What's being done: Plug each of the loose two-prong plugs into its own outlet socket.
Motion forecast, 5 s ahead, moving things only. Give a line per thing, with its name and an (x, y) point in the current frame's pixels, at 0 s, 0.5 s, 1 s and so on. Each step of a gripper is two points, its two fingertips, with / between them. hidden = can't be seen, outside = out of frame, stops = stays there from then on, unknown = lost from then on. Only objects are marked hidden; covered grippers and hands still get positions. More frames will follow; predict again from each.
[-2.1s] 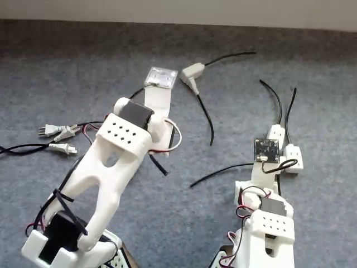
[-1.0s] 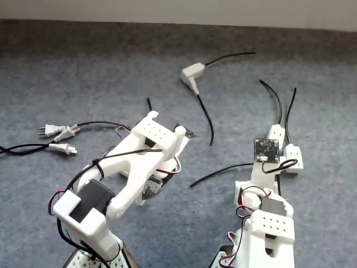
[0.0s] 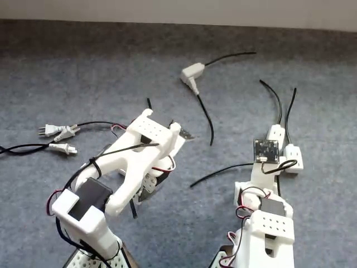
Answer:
white two-prong plug with black cord: (132, 184) (132, 185) (143, 190) (148, 193) (151, 195) (156, 193) (161, 191) (161, 191) (161, 191) (161, 190) (162, 182)
left gripper: (136, 190)/(128, 185) (136, 190)/(128, 185) (146, 193)/(138, 187) (152, 197)/(142, 189) (155, 194)/(143, 183) (153, 177)/(139, 166) (151, 168)/(136, 154) (153, 196)/(141, 176) (161, 201)/(150, 188) (162, 199)/(153, 188) (164, 187)/(157, 180)

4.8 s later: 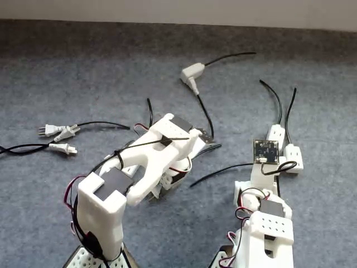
white two-prong plug with black cord: (160, 189) (166, 172) (182, 133) (188, 112) (185, 117) (177, 123) (172, 126) (172, 126) (166, 122) (166, 125) (169, 126)
left gripper: (161, 194)/(154, 187) (168, 176)/(162, 170) (185, 137)/(178, 132) (193, 113)/(183, 111) (195, 113)/(180, 116) (186, 118)/(177, 117) (180, 121)/(176, 118) (180, 121)/(176, 118) (173, 117)/(169, 114) (173, 118)/(168, 116) (175, 119)/(170, 117)
right gripper: (255, 189)/(262, 190) (255, 189)/(262, 190) (255, 189)/(262, 190) (255, 189)/(262, 190) (255, 189)/(262, 190) (252, 180)/(259, 180) (236, 170)/(243, 168) (216, 152)/(224, 150) (207, 133)/(215, 130) (206, 121)/(214, 118) (210, 120)/(218, 117)

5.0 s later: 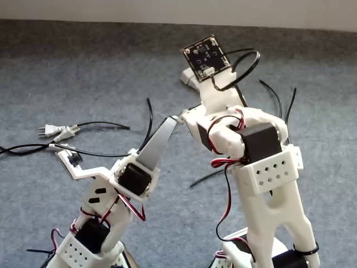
white two-prong plug with black cord: (169, 126) (170, 126) (171, 124) (158, 118) (155, 102) (160, 95) (144, 127) (120, 158) (119, 158) (122, 157) (123, 162)
left gripper: (175, 119)/(170, 117) (176, 120)/(171, 118) (175, 119)/(170, 116) (161, 113)/(157, 112) (158, 96)/(152, 97) (166, 86)/(156, 91) (151, 121)/(141, 123) (125, 157)/(117, 154) (124, 160)/(116, 156) (127, 159)/(119, 155) (127, 163)/(119, 160)
right gripper: (210, 120)/(218, 117) (211, 120)/(218, 117) (239, 123)/(247, 121) (268, 150)/(275, 150) (264, 174)/(271, 175) (256, 188)/(262, 189) stops

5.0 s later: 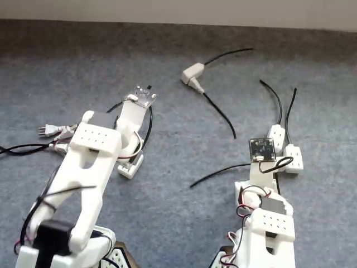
white two-prong plug with black cord: (123, 162) (125, 163) (122, 166) (121, 166) (121, 165) (121, 165) (121, 165) (121, 165) (119, 167) (116, 172) (113, 176)
white outlet socket with black cord: (131, 164) (131, 164) (131, 164) (131, 164) (131, 164) (131, 164) (131, 164) (131, 164) (129, 165) (125, 168) (122, 171)
left gripper: (127, 163)/(119, 160) (129, 165)/(121, 162) (126, 167)/(118, 164) (125, 167)/(117, 164) (125, 166)/(117, 163) (125, 166)/(117, 163) (125, 166)/(117, 163) (125, 166)/(117, 163) (123, 168)/(115, 166) (120, 173)/(112, 170) (117, 177)/(109, 174)

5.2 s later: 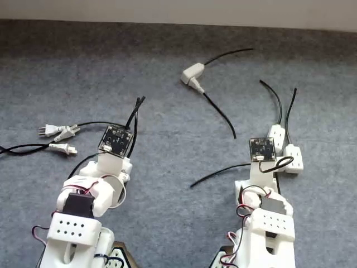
white two-prong plug with black cord: (112, 178) (114, 171) (117, 164) (120, 156) (131, 130) (142, 103) (164, 108) (163, 109) (159, 104) (167, 105) (198, 176)
left gripper: (116, 179)/(108, 176) (119, 171)/(110, 169) (122, 164)/(113, 162) (124, 157)/(116, 155) (133, 126)/(124, 127) (141, 95)/(133, 99) (158, 99)/(157, 105) (158, 102)/(157, 107) (154, 99)/(155, 102) (161, 107)/(164, 114) (147, 103)/(148, 108)
right gripper: (255, 189)/(262, 190) (255, 189)/(262, 190) (255, 189)/(262, 190) (255, 189)/(262, 190) (255, 189)/(262, 190) (255, 189)/(262, 190) (228, 177)/(235, 175) (209, 147)/(216, 145) (197, 120)/(205, 118) (197, 106)/(204, 104) (234, 102)/(242, 101)

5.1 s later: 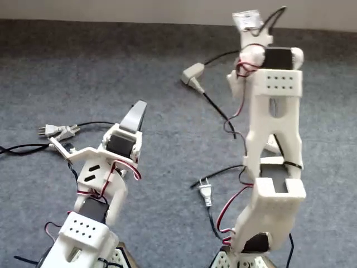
white two-prong plug with black cord: (205, 194) (202, 196) (201, 195) (201, 195) (201, 195) (201, 196) (192, 169) (185, 138) (187, 128) stops
left gripper: (143, 101)/(143, 106) (154, 117)/(152, 120) (158, 129)/(154, 132) (142, 128)/(137, 132) (137, 128)/(132, 131) (137, 128)/(132, 131) (130, 126)/(126, 129) (125, 125)/(121, 128) (126, 125)/(122, 129) (137, 122)/(132, 124) (154, 115)/(149, 117)
right gripper: (244, 101)/(251, 101) (270, 134)/(279, 136) (258, 165)/(269, 167) (215, 192)/(229, 190) (197, 198)/(210, 193) (196, 199)/(206, 195) (188, 171)/(196, 168) (181, 138)/(190, 137) (182, 127)/(192, 128) (212, 126)/(223, 128) (258, 126)/(269, 129)

